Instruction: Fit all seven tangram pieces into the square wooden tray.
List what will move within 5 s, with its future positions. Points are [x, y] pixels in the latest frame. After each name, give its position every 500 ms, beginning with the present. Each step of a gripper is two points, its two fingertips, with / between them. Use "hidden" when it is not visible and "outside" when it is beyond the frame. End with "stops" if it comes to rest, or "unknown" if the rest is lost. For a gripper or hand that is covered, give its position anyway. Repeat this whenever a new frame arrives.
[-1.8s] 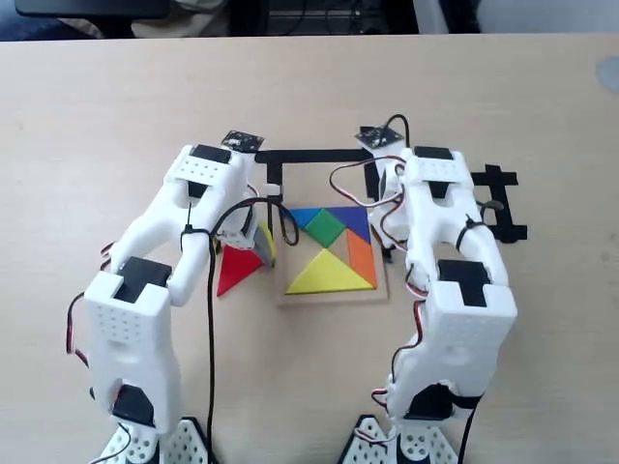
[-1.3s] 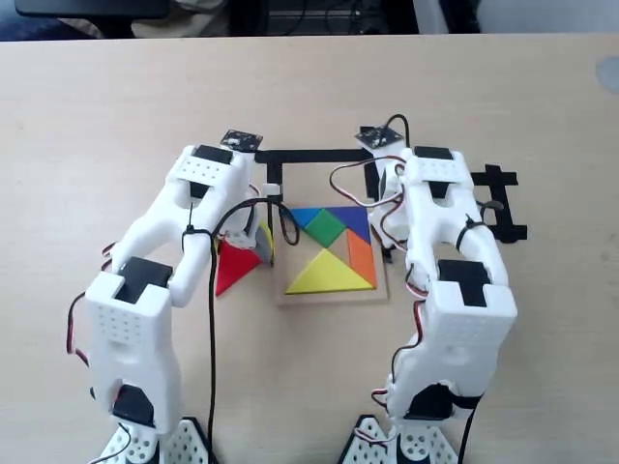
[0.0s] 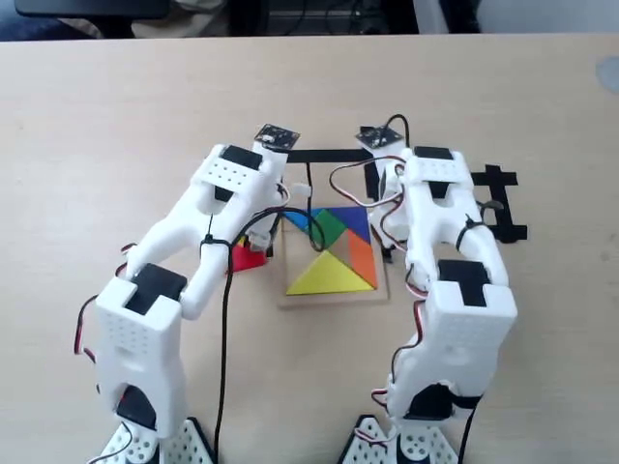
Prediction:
red triangle piece: [239, 254] [245, 273] [245, 272] [235, 257] [227, 247] [227, 247] [228, 248] [230, 249] [231, 249] [232, 250] [234, 255]
left gripper: [234, 248]/[257, 250] [221, 239]/[259, 253] [222, 248]/[262, 263] [209, 234]/[248, 246] [207, 229]/[257, 237] [207, 237]/[265, 243] [209, 242]/[266, 252] [215, 244]/[270, 257] [215, 244]/[271, 258] stops

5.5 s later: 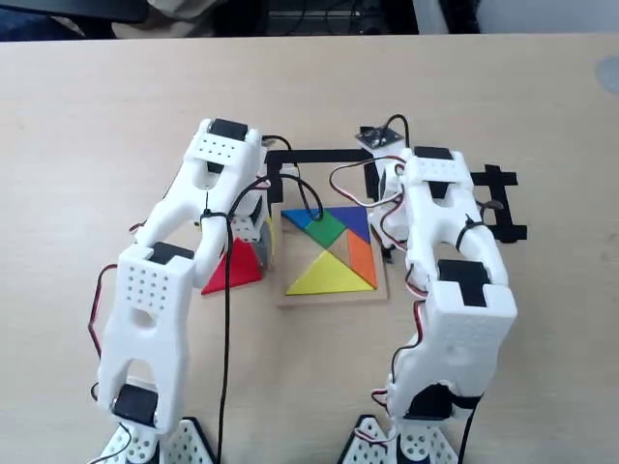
red triangle piece: [234, 268] [233, 269] [233, 269] [236, 262] [243, 243] [244, 230] [245, 227] [245, 227] [245, 227] [250, 299] [254, 348]
left gripper: [219, 257]/[267, 271] [218, 261]/[265, 277] [217, 265]/[262, 284] [217, 268]/[252, 285] [219, 267]/[236, 278] [217, 241]/[233, 249] [210, 209]/[228, 213] [204, 222]/[215, 216] [213, 230]/[224, 225] [239, 247]/[251, 242] [210, 243]/[222, 236]

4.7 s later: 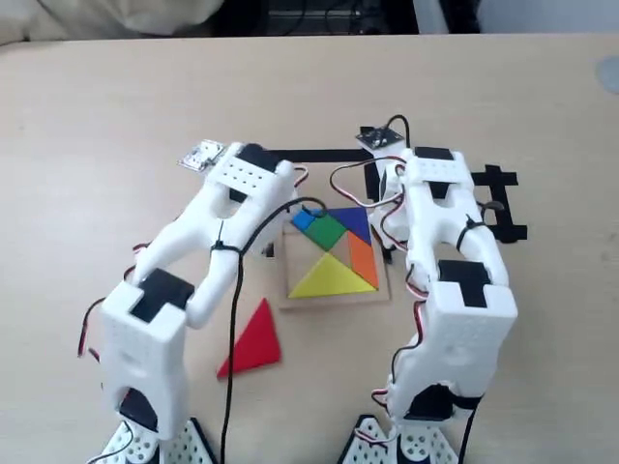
red triangle piece: [254, 346] [254, 349] [254, 349] [254, 349] [254, 349] [251, 330] [244, 290] [242, 275] [239, 275] [237, 268] [235, 260]
left gripper: [253, 257]/[266, 251] [182, 233]/[193, 225] outside outside outside outside outside outside outside outside outside
right gripper: [387, 257]/[398, 255] [387, 257]/[398, 255] [343, 294]/[350, 276] [300, 331]/[303, 296] [256, 367]/[256, 317] [252, 343]/[255, 305] [245, 289]/[257, 264] [249, 282]/[250, 252] [252, 287]/[241, 259] [248, 274]/[237, 259] [245, 264]/[234, 254]

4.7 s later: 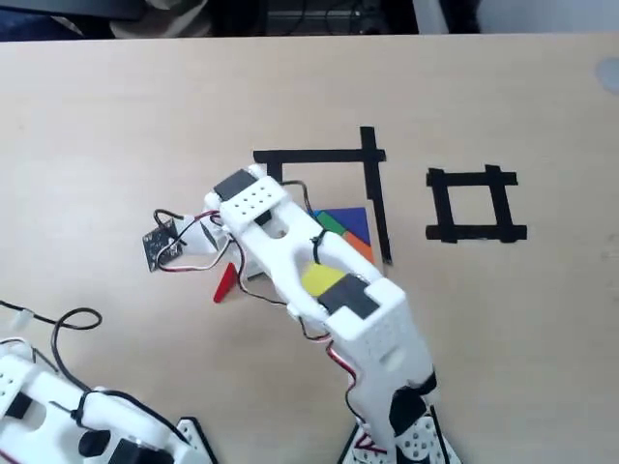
red triangle piece: [236, 263] [234, 259] [230, 256] [225, 254] [236, 190] [276, 178] [297, 213] [295, 239] [292, 243] [293, 251] [298, 252]
right gripper: [247, 267]/[236, 257] [244, 262]/[233, 252] [240, 259]/[230, 249] [234, 258]/[226, 247] [238, 195]/[242, 184] [273, 177]/[285, 173] [292, 209]/[304, 208] [290, 236]/[302, 234] [287, 241]/[300, 239] [288, 247]/[301, 246] [287, 247]/[306, 245]

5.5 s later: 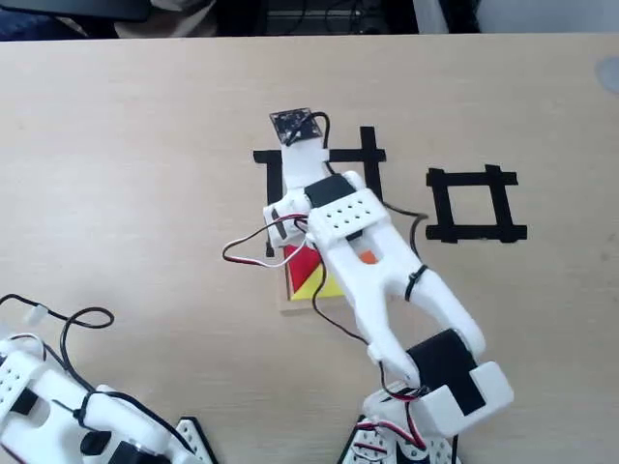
red triangle piece: [302, 253] [302, 253] [301, 254] [300, 255] [300, 255] [300, 255] [300, 255] [283, 255] [256, 251] stops
square wooden tray: [331, 256] [331, 256] [331, 256] [331, 256] [331, 256] [331, 256] [331, 256] [314, 255] [287, 253] stops
yellow triangle piece: [333, 281] [333, 281] [333, 281] [333, 281] [333, 281] [333, 281] [333, 281] [314, 281] [286, 278] stops
green square piece: hidden [326, 231] [326, 231] hidden [326, 231] [326, 231] [326, 231] [310, 231] [286, 228] stops
blue triangle piece: hidden [302, 219] [302, 219] [302, 219] [302, 219] [302, 219] [302, 219] [286, 219] [263, 215] stops
purple triangle piece: hidden hidden hidden hidden [355, 221] [355, 221] [355, 221] [339, 222] [315, 220] stops
orange parallelogram piece: [364, 260] [364, 260] [364, 260] hidden [364, 260] [364, 260] [364, 260] [346, 261] [320, 259] stops
left gripper: [24, 401]/[35, 394] [24, 401]/[35, 394] [24, 401]/[35, 394] [26, 398]/[37, 391] [38, 380]/[49, 374] [56, 364]/[68, 357] [60, 361]/[72, 354] [60, 361]/[72, 354] [65, 339]/[77, 333] [82, 247]/[96, 244] [75, 229]/[89, 224]
right gripper: [289, 235]/[310, 232] [316, 232]/[333, 229] [325, 235]/[339, 231] [320, 238]/[333, 233] [347, 210]/[360, 206] [392, 249]/[405, 246] [394, 263]/[407, 261] [373, 265]/[385, 263] [360, 245]/[373, 243] [409, 163]/[426, 161] [409, 185]/[432, 183]

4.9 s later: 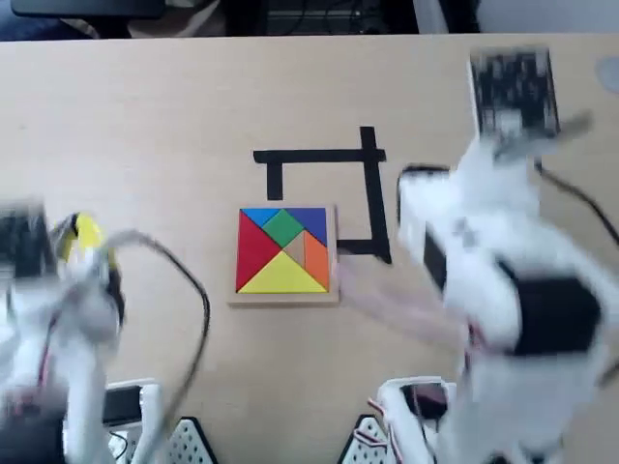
left gripper: [70, 220]/[83, 216] [98, 263]/[111, 260] [117, 293]/[130, 291] [123, 304]/[136, 302] [129, 315]/[142, 313] [132, 319]/[144, 318] stops
right gripper: [411, 172]/[434, 170] [400, 235]/[420, 234] [391, 278]/[410, 277] [387, 291]/[404, 290] [384, 305]/[399, 303] [382, 310]/[397, 308] stops

